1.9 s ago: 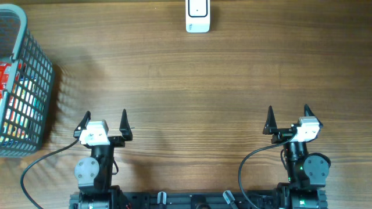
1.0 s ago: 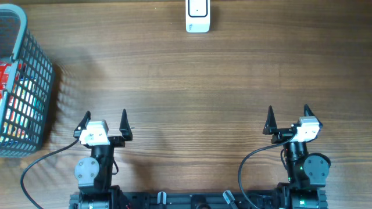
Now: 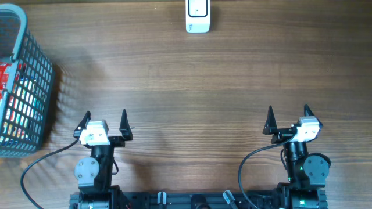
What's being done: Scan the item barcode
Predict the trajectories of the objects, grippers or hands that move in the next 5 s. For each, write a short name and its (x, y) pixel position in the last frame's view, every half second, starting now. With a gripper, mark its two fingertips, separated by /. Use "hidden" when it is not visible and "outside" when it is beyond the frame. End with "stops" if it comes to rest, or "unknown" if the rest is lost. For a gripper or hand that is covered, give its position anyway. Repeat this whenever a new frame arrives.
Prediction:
robot's left gripper: (91, 112)/(123, 110) (91, 112)/(123, 110) (91, 112)/(123, 110) (91, 112)/(123, 110) (133, 111)/(157, 128) (117, 105)/(149, 131) (29, 42)/(83, 44) outside outside outside outside/(6, 81)

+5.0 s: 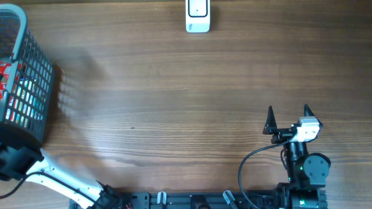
robot's left gripper: outside/(6, 81) (12, 121)/(30, 97) (21, 117)/(33, 100) (24, 101)/(24, 101) (15, 96)/(15, 96) outside outside/(10, 92) (10, 127)/(26, 106) (14, 123)/(24, 109) (18, 115)/(18, 115) outside

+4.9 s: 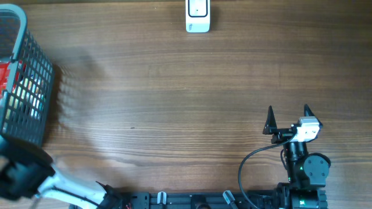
red snack packet: (7, 78) (8, 80) (8, 80) (8, 81) (7, 80) (5, 79) (3, 79) (8, 87) (12, 93) stops
white pouch with blue edges: (14, 103) (14, 113) stops
robot's left gripper: outside outside outside outside/(9, 71) (0, 93)/(26, 80) (3, 92)/(10, 90) (1, 91)/(1, 91) outside outside (1, 97)/(21, 76) (16, 90)/(20, 86)

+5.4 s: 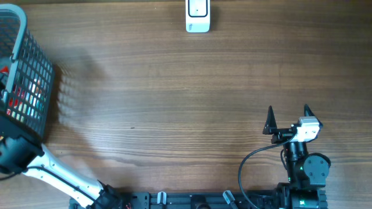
red snack packet: (9, 92) (56, 90) (104, 88) (134, 89) (138, 94) (142, 99) stops
white pouch with blue edges: (14, 113) (14, 113) (14, 113) (14, 113) (14, 113) (14, 113) (14, 110) (13, 106) (12, 103) (12, 101) (13, 96)
robot's left gripper: (12, 90)/(13, 88) outside (102, 58)/(103, 57) (124, 98)/(149, 89) (55, 52)/(84, 33) outside outside outside/(15, 121) (6, 129)/(17, 114) (12, 118)/(12, 118) outside

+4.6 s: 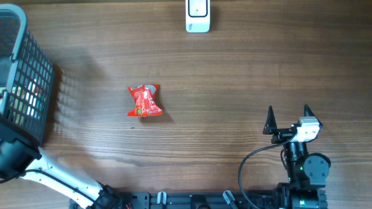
white pouch with blue edges: (12, 101) (13, 94) (13, 93) (13, 93) (13, 92) (13, 87) (12, 80) (5, 74) (7, 59) (31, 47) (53, 58)
robot's left gripper: (13, 118)/(13, 118) outside outside outside/(3, 105) outside/(6, 104) (10, 119)/(19, 97) (16, 102)/(16, 102) outside outside (47, 30)/(47, 30) (106, 45)/(106, 45)

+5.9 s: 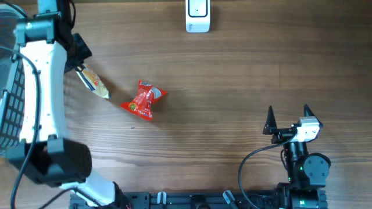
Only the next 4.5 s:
white pouch with blue edges: (91, 78) (98, 80) (109, 77) (120, 73) (125, 71) stops
robot's left gripper: (75, 63)/(75, 63) (85, 67)/(101, 60) (94, 42)/(111, 33) (18, 73)/(47, 45) (13, 81)/(40, 51) outside/(8, 43) outside outside/(14, 76) (15, 97)/(32, 81) (21, 101)/(38, 87)

